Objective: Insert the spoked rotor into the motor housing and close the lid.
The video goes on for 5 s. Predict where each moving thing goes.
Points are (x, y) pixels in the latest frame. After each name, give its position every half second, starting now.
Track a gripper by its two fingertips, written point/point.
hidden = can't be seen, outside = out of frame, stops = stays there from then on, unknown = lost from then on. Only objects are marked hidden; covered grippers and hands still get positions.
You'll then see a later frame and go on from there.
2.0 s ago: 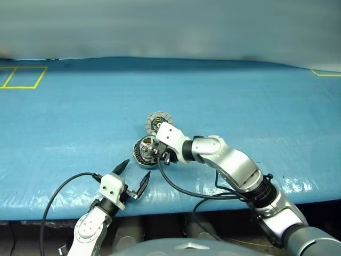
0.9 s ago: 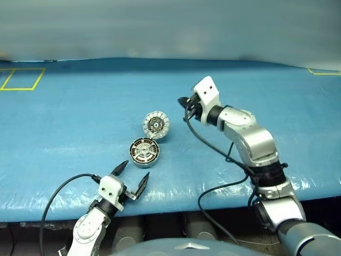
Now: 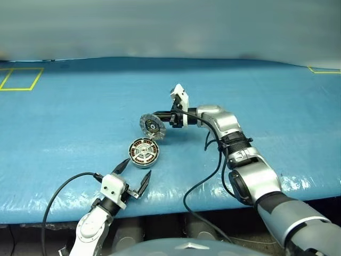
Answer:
round silver motor lid: (153, 127) (145, 142) (144, 148) (143, 149) (143, 150) stops
right gripper: (153, 113)/(156, 118) (143, 137)/(146, 142) (138, 142)/(145, 139) (136, 142)/(147, 132) (132, 148)/(148, 133) (134, 153)/(148, 140) (141, 145)/(146, 140) (138, 149)/(146, 140) (134, 154)/(146, 141) stops

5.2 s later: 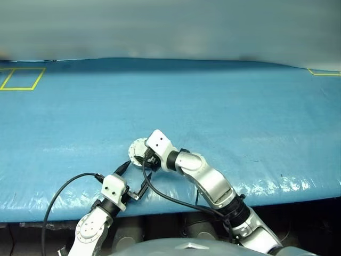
left gripper: (131, 161)/(152, 172) (131, 162)/(150, 173) (131, 164)/(148, 174) (133, 167)/(141, 172) (133, 165)/(139, 168) (130, 156)/(133, 159) (126, 148)/(128, 149) (132, 141)/(134, 142) (135, 140)/(136, 142) (134, 140)/(135, 141) (136, 142)/(137, 143)
right gripper: (133, 156)/(147, 141) (132, 156)/(145, 140) (132, 155)/(145, 140) (133, 155)/(144, 139) (134, 156)/(144, 139) (134, 155)/(144, 139) (134, 155)/(144, 139) (134, 155)/(144, 139) (134, 155)/(144, 139) (134, 155)/(144, 139) (148, 156)/(160, 140)

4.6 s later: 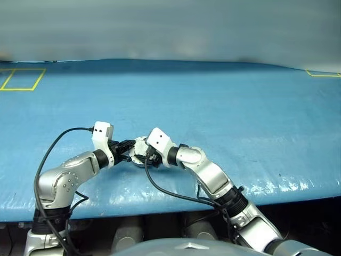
round silver motor lid: (143, 150) (146, 150) (148, 149) (147, 150) (146, 150) (145, 150) (144, 150) (147, 140) (143, 129) (134, 127) (128, 129)
round motor housing: (144, 153) (146, 152) (148, 152) (147, 152) (146, 153) (146, 153) (144, 153) (147, 143) (143, 132) (135, 131) (129, 132)
left gripper: (134, 140)/(136, 142) (136, 142)/(138, 144) (137, 143)/(139, 145) (137, 143)/(138, 145) (135, 143)/(136, 145) (135, 143)/(136, 145) (134, 143)/(134, 145) (126, 136)/(125, 141) (126, 129)/(126, 139) (128, 125)/(129, 138) (127, 123)/(127, 136)
right gripper: (134, 155)/(144, 139) (151, 156)/(164, 140) (161, 156)/(171, 148) (159, 154)/(163, 158) (155, 151)/(159, 158) (150, 151)/(155, 159) (150, 152)/(155, 160) (155, 143)/(158, 151) (152, 132)/(154, 141) (146, 132)/(149, 141) (144, 136)/(149, 145)

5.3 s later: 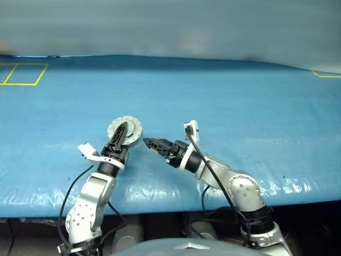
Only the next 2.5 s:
round silver motor lid: (125, 130) (113, 110) (117, 100) (114, 105) (110, 111) (113, 110)
round motor housing: (126, 133) (114, 113) (118, 103) (115, 107) (110, 114) (113, 113)
left gripper: (126, 122)/(126, 134) (116, 102)/(115, 113) (120, 94)/(121, 105) (119, 96)/(120, 107) (112, 126)/(111, 132) (105, 136)/(119, 143)
right gripper: (143, 139)/(149, 147) (147, 152)/(165, 135) (155, 153)/(173, 138) (152, 156)/(170, 142) (150, 155)/(167, 141) (150, 153)/(168, 139)

